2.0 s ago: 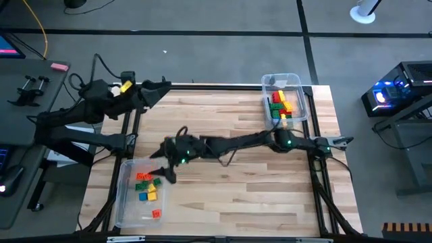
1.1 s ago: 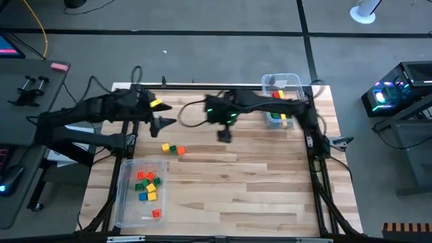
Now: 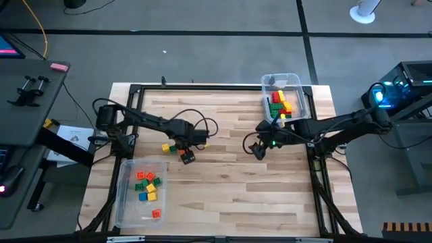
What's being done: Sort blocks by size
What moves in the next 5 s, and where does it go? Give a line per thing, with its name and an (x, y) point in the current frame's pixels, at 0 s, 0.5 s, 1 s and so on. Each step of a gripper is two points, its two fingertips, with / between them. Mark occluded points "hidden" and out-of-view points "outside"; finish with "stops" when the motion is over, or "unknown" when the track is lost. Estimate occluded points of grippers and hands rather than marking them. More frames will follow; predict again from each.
small orange block: (181, 150) (181, 150) hidden (178, 149) (156, 172) (151, 175) stops
robot's left gripper: (181, 144)/(186, 155) (178, 147)/(181, 157) (182, 148)/(183, 152) (165, 148)/(167, 152) (141, 169)/(145, 178) (165, 138)/(171, 150) (171, 142)/(173, 155) (172, 146)/(174, 158) (177, 146)/(177, 150) (167, 137)/(169, 141) (142, 184)/(144, 191)
robot's right gripper: (249, 147)/(257, 138) (249, 147)/(257, 137) (249, 146)/(257, 136) (247, 143)/(255, 134) (247, 142)/(256, 132) (246, 142)/(255, 133) (246, 142)/(255, 133) (246, 142)/(255, 133) (246, 140)/(255, 132) stops

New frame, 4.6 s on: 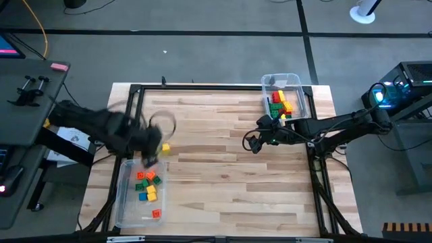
small orange block: (151, 175) (151, 175) (151, 175) (152, 180) (154, 187) (155, 192) stops
small green block: hidden hidden (161, 188) (162, 191) (164, 195) stops
small yellow block: (165, 147) (165, 147) (165, 147) (165, 147) (164, 148) (164, 148) hidden hidden hidden (157, 178) hidden
clear plastic bin of small blocks: (142, 193) (142, 193) (142, 193) (145, 199) (150, 206) (153, 211) (153, 211) (153, 211) (153, 211) (153, 211) (152, 203)
robot's left gripper: (155, 148)/(156, 152) (142, 182)/(145, 191) (158, 143)/(163, 157) (164, 140)/(167, 152) (167, 139)/(170, 151) (163, 141)/(168, 153) (165, 145)/(169, 153) (165, 146)/(167, 152) (177, 143)/(178, 147) (146, 202)/(147, 206) (146, 185)/(149, 188)

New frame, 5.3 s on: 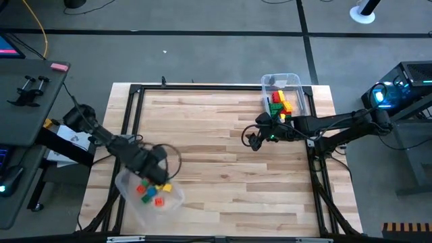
small orange block: hidden hidden (174, 163) (175, 164) (175, 164) (175, 171) (175, 181) stops
small green block: hidden (178, 171) (179, 171) (179, 171) (179, 171) (179, 178) (178, 189) stops
small yellow block: hidden hidden hidden (167, 167) (167, 167) (167, 174) (167, 183) stops
clear plastic bin of small blocks: (150, 192) (161, 173) (161, 173) (161, 173) (161, 173) (161, 181) (159, 192) stops
robot's left gripper: (149, 161)/(152, 165) (172, 158)/(172, 162) (163, 158)/(164, 165) (167, 146)/(168, 159) (171, 128)/(171, 128) (180, 141)/(180, 141) (186, 153)/(186, 153) (187, 124)/(187, 124) (178, 133)/(178, 133) (178, 137)/(178, 137) (175, 136)/(175, 136)
robot's right gripper: (246, 135)/(255, 127) (246, 135)/(255, 127) (245, 135)/(255, 127) (241, 132)/(249, 122) (243, 123)/(246, 119) (250, 129)/(250, 129) (250, 130)/(250, 130) (249, 131)/(249, 131) (250, 133)/(250, 133) (258, 137)/(258, 137) (261, 138)/(261, 138)

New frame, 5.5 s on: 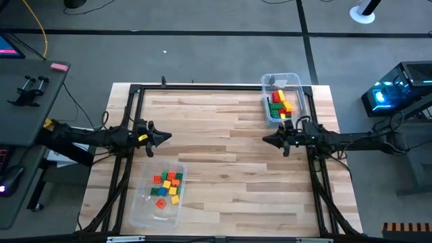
robot's right gripper: (262, 138)/(262, 138) (265, 143)/(265, 143) (274, 135)/(274, 134) (271, 138)/(271, 137) stops

